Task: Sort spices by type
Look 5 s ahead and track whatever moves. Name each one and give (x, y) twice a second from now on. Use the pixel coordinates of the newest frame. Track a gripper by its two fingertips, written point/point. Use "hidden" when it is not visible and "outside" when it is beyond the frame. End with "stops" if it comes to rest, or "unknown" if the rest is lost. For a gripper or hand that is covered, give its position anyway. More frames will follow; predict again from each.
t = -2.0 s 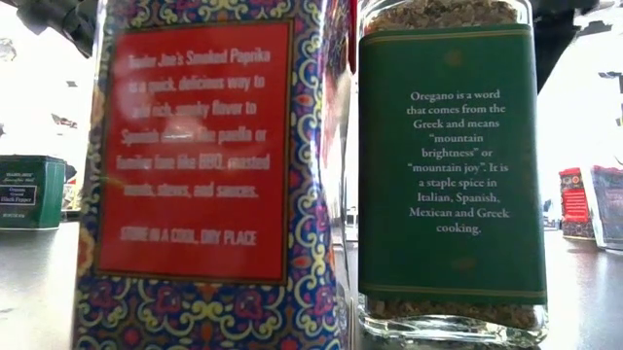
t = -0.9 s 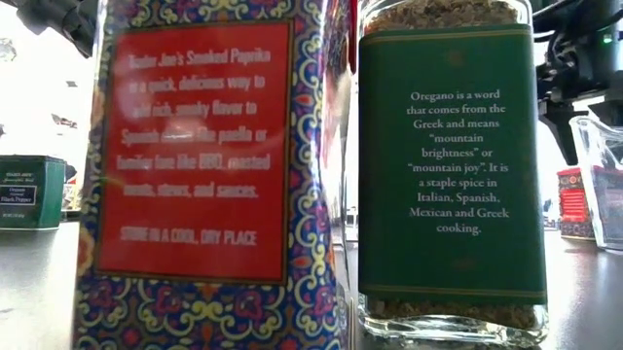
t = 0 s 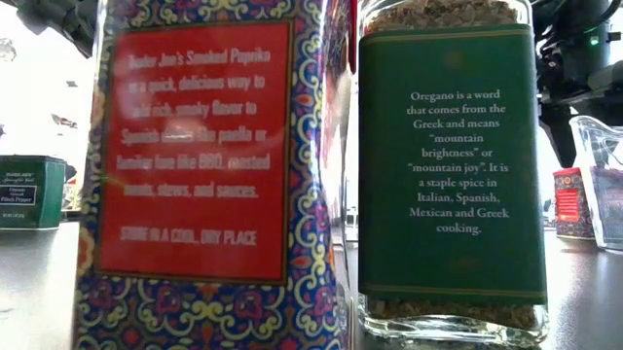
small red patterned spice tin: (591, 203) (591, 203) (591, 203) (591, 203) (586, 202) (574, 194) hidden hidden hidden hidden hidden
robot's right gripper: (604, 166)/(569, 167) (586, 142)/(547, 149) (616, 167)/(566, 168) outside/(579, 181) (599, 184)/(568, 183) (582, 174)/(557, 174) (536, 140)/(521, 145) (440, 66)/(443, 75) (463, 122)/(462, 122) (461, 173)/(453, 171) (463, 189)/(458, 187)

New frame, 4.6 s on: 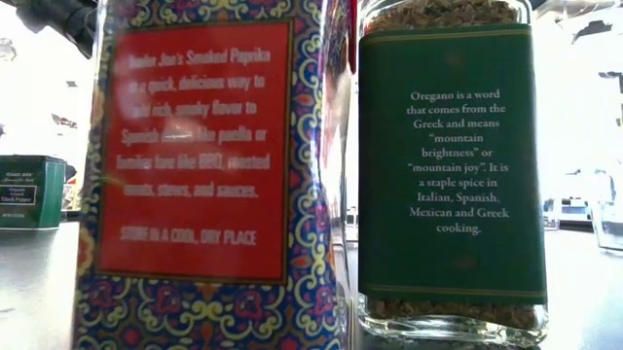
robot's left gripper: (195, 100)/(191, 83) (195, 100)/(191, 83) (195, 100)/(191, 84) (195, 100)/(191, 84) (195, 100)/(191, 83) (198, 98)/(196, 79) (175, 99)/(173, 83) (170, 111)/(162, 100) (138, 107)/(129, 99) (87, 116)/(66, 108) (55, 144)/(25, 136)
robot's right gripper: (461, 180)/(454, 178) (464, 189)/(458, 187) (456, 189)/(452, 186) (458, 186)/(453, 183) (451, 149)/(457, 146) (403, 74)/(423, 91) (401, 23)/(426, 55) (437, 68)/(464, 99) (422, 42)/(433, 85) (418, 34)/(425, 79) (417, 34)/(425, 79)

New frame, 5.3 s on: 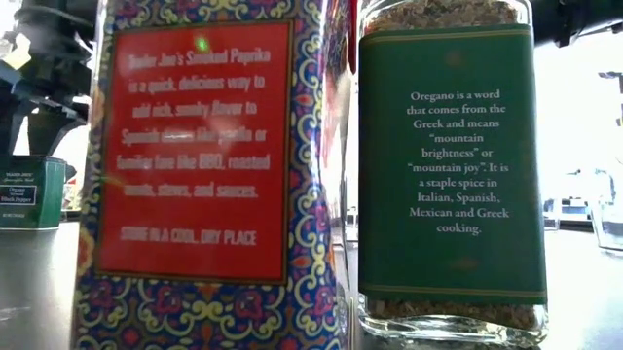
robot's left gripper: (43, 161)/(10, 155) (38, 156)/(23, 152) (175, 80)/(174, 71) (325, 53)/(333, 40) (331, 63)/(339, 49) (325, 61)/(332, 47) (336, 41)/(338, 26) (346, 38)/(348, 24) (357, 35)/(361, 21) (357, 38)/(360, 26) (366, 33)/(371, 20)
robot's right gripper: (415, 37)/(424, 82) (413, 41)/(423, 83) outside/(449, 18) outside/(476, 30) (392, 19)/(387, 49) (361, 27)/(352, 50) (367, 24)/(356, 48) (367, 25)/(359, 52) (376, 40)/(367, 65) (387, 61)/(378, 80) (425, 11)/(414, 40)

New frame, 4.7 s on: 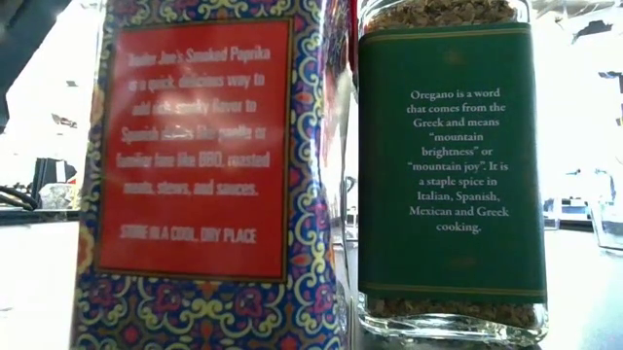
robot's left gripper: (357, 40)/(361, 28) (377, 28)/(383, 15) (385, 26)/(391, 13) (398, 20)/(404, 6) (404, 16)/(411, 2) (402, 20)/(413, 0) (396, 34)/(415, 5) (397, 40)/(414, 20) (341, 23)/outside (356, 29)/outside outside
robot's right gripper: (391, 37)/(382, 59) (430, 20)/(419, 49) (417, 1)/(405, 33) (411, 8)/(402, 38) (418, 16)/(408, 42) (423, 18)/(417, 31) (466, 35)/(462, 47) outside outside/(543, 2) outside outside

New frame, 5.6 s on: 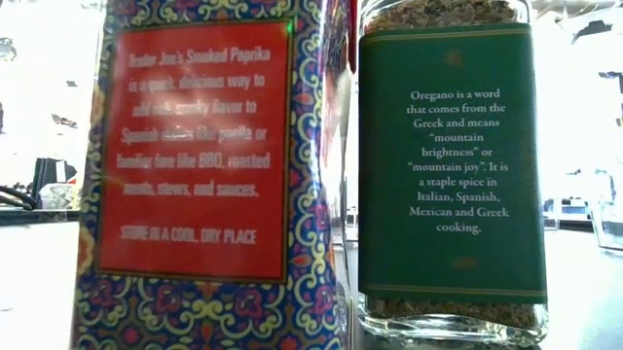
robot's left gripper: outside outside outside outside (346, 5)/outside (309, 53)/(309, 44) (306, 54)/(304, 47) (311, 46)/(308, 37) (310, 48)/(308, 37) (313, 48)/(313, 29) (311, 45)/(311, 23)
robot's right gripper: outside outside outside outside outside outside (314, 5)/(324, 25) (317, 17)/(323, 34) (319, 20)/(322, 30) (348, 30)/(350, 39) outside/(551, 6)

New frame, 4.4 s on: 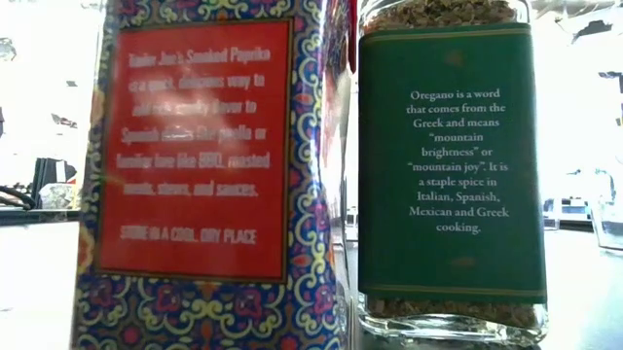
robot's right gripper: (326, 25)/(329, 35) outside/(502, 5) outside outside outside outside outside outside outside outside outside

